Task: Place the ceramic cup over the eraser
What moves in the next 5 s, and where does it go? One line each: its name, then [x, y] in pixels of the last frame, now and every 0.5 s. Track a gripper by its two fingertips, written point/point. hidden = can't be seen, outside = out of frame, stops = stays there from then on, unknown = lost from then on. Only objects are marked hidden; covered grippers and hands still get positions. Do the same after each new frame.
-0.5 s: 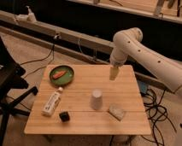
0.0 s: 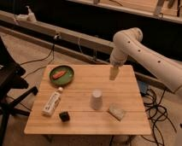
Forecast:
robot's right gripper: [112, 80]/[113, 64] [112, 80]/[113, 64] [112, 80]/[113, 64] [111, 78]/[112, 68] [110, 80]/[111, 70] [109, 81]/[109, 72] [106, 85]/[106, 75] [109, 84]/[109, 73] [107, 89]/[106, 73] [106, 96]/[103, 82] [105, 93]/[104, 84]

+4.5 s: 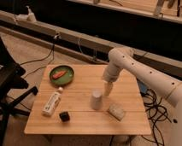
white ceramic cup: [97, 100] [96, 100] [96, 99] [95, 99] [95, 99] [94, 98] [93, 98] [93, 98] [92, 97] stops
robot's right gripper: [106, 96]/[103, 82] [105, 93]/[104, 84] [103, 95]/[102, 86] [104, 98]/[101, 83] [103, 104]/[97, 89] [100, 103]/[96, 94] [101, 101]/[97, 93] [101, 100]/[96, 91] [98, 98]/[92, 89] [94, 98]/[88, 89] [96, 97]/[89, 87]

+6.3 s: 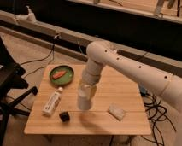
white ceramic cup: [84, 100] [81, 100] [78, 101] [75, 101] [72, 102] [69, 102] [66, 103] [63, 103] [62, 104] [61, 106] [61, 107]
robot's right gripper: [88, 100]/[81, 92] [85, 91]/[85, 90] [81, 90]/[81, 88] [76, 91]/[75, 90] [73, 95]/[71, 93] [73, 100]/[68, 93] [70, 96]/[69, 95] [65, 97]/[64, 96] [64, 102]/[61, 99] [65, 106]/[60, 99] [65, 107]/[60, 100]

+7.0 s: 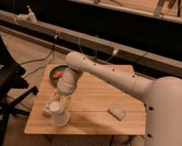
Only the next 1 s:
robot's right gripper: [61, 113]/[56, 106] [60, 109]/[58, 106] [63, 113]/[56, 104]

